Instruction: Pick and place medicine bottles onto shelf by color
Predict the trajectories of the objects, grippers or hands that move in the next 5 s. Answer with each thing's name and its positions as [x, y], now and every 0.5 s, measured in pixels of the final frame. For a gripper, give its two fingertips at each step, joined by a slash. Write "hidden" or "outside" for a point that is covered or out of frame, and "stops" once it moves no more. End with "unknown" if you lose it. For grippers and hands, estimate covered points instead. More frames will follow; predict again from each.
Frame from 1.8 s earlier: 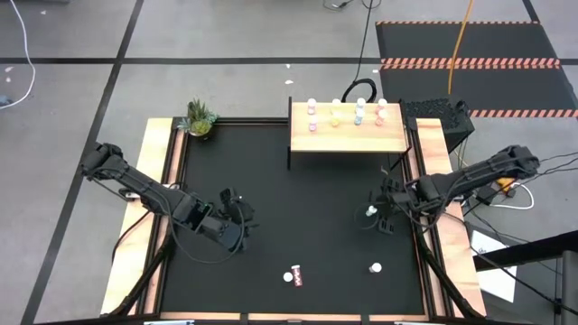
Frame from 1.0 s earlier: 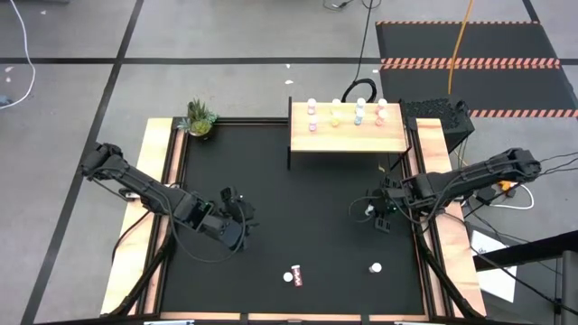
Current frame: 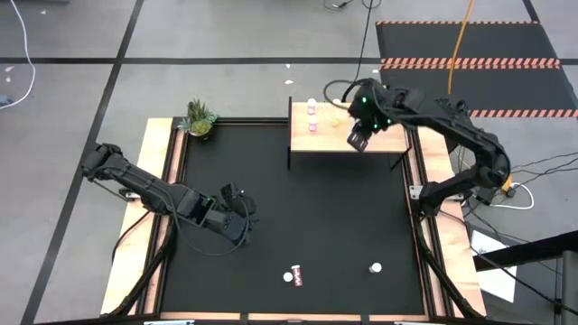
blue-label medicine bottle: hidden [359, 118] [359, 121] [360, 125] [360, 128] stops
left gripper: [255, 208]/[259, 220] [250, 212]/[255, 225] [250, 211]/[255, 223] [251, 210]/[255, 222] [251, 210]/[255, 223] [252, 210]/[255, 223] [254, 215]/[256, 229] [257, 220]/[257, 235] [261, 221]/[260, 238] [262, 218]/[262, 234] [264, 215]/[264, 231]
right gripper: [356, 107]/[349, 112] [363, 116]/[354, 121] [364, 119]/[355, 124] [367, 133]/[360, 141] [372, 149]/[365, 161] [376, 165]/[371, 182] [373, 195]/[371, 213] [368, 229]/[370, 248] [366, 257]/[370, 276] stops

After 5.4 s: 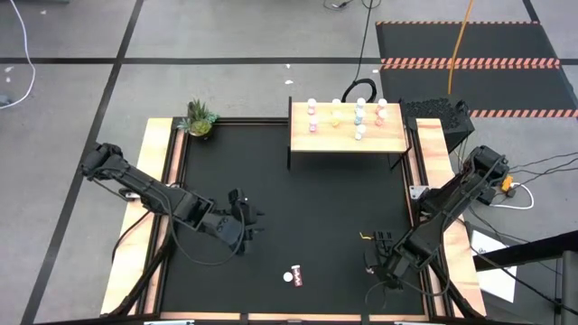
pink-label medicine bottle: [373, 269] hidden hidden hidden hidden hidden hidden [315, 134] stops
right gripper: [365, 259]/[370, 274] [364, 260]/[369, 273] [361, 258]/[367, 270] [335, 184]/[335, 194] [314, 125]/[309, 134] [316, 127]/[310, 134] [317, 129]/[310, 135] [320, 130]/[310, 135] [323, 123]/[308, 131] [319, 129]/[309, 140] [301, 191]/[302, 208]

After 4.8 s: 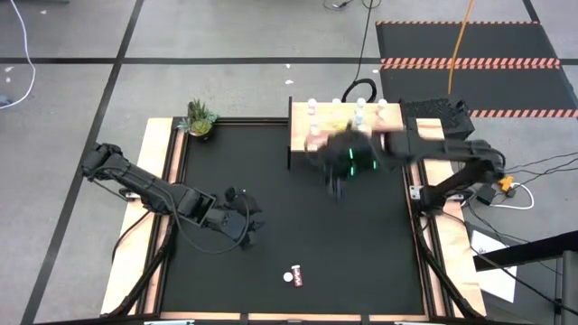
yellow-label medicine bottle: [288, 276] [288, 276] [288, 276] [288, 276] [291, 252] [306, 189] [336, 124] [337, 130] stops
left gripper: [263, 210]/[266, 223] [254, 213]/[256, 227] [243, 218]/[246, 231] [238, 222]/[242, 236] [239, 221]/[242, 235] [241, 218]/[244, 231] [247, 211]/[251, 224] [248, 209]/[252, 223] [249, 208]/[253, 221] stops
right gripper: [312, 147]/[308, 163] [287, 242]/[296, 258] [283, 265]/[296, 279] [283, 269]/[294, 279] [289, 247]/[296, 255] [307, 184]/[309, 194] [339, 119]/[332, 127] [341, 124]/[332, 133] [343, 125]/[332, 136] [345, 127]/[331, 140] [333, 160]/[325, 171]

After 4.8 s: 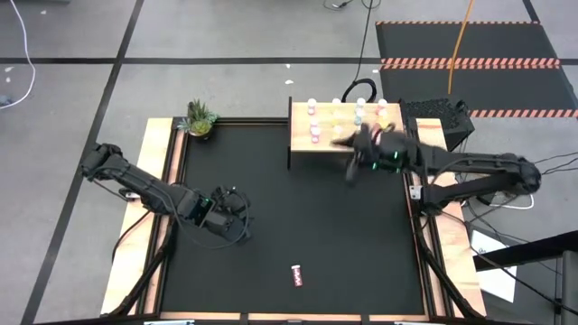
red-label medicine bottle: [297, 275] [297, 275] [297, 275] [298, 275] [298, 272] hidden [376, 153] [386, 134] [384, 129] stops
left gripper: [250, 206]/[254, 218] [249, 202]/[253, 215] [248, 199]/[252, 212] [247, 199]/[251, 212] [247, 199]/[250, 212] [243, 194]/[247, 208] [245, 183]/[247, 198] [251, 168]/[251, 183] [252, 165]/[253, 180] stops
right gripper: [346, 127]/[331, 143] [314, 209]/[316, 214] [289, 274]/[304, 272] [291, 274]/[303, 272] [293, 271]/[303, 269] [321, 210]/[326, 217] [382, 144]/[375, 157] [391, 126]/[382, 131] [389, 120]/[380, 126] [390, 116]/[380, 124] [391, 112]/[379, 122]

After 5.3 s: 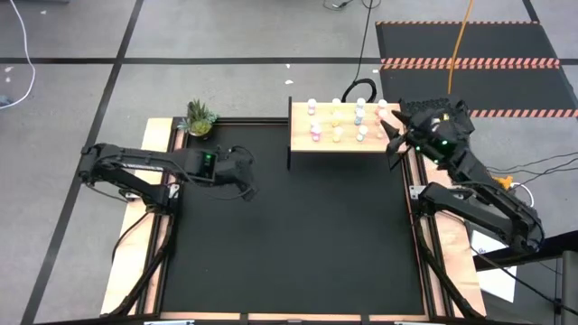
left gripper: [253, 160]/[253, 174] [242, 156]/[244, 165] [230, 153]/[235, 156] [229, 169]/[231, 172] [229, 181]/[230, 184] [227, 186]/[227, 188] [228, 191]/[228, 193] stops
right gripper: [392, 110]/[379, 121] [382, 141]/[371, 154] [373, 172]/[363, 188] [371, 189]/[368, 191] [370, 181]/[369, 184] [371, 190]/[371, 191] [367, 189]/[367, 191] stops

